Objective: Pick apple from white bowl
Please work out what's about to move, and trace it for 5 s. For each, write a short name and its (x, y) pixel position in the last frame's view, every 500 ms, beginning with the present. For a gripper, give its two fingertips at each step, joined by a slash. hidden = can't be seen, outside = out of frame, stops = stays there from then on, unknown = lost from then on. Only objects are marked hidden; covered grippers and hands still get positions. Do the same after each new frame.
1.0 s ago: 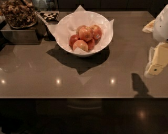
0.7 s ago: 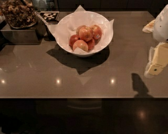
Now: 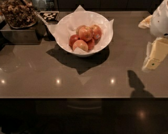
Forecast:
robot gripper: (145, 70)/(139, 26) (130, 55)/(121, 18) (115, 40)/(106, 10) (114, 34)/(107, 3) (109, 37)/(104, 7) (103, 37)/(99, 13) (97, 38)/(94, 16) (93, 38)/(89, 17) (89, 39)/(84, 19) (89, 41)/(84, 21) (88, 43)/(83, 24)

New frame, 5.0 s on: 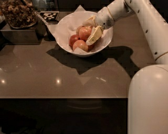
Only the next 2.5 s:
red-yellow apple: (86, 34) (86, 34) (87, 34) (89, 33) (92, 30) (94, 27)
robot gripper: (88, 43)/(83, 24) (88, 43)/(84, 25) (88, 42)/(85, 27) (89, 40)/(87, 26) (92, 38)/(89, 22) (94, 35)/(91, 18)

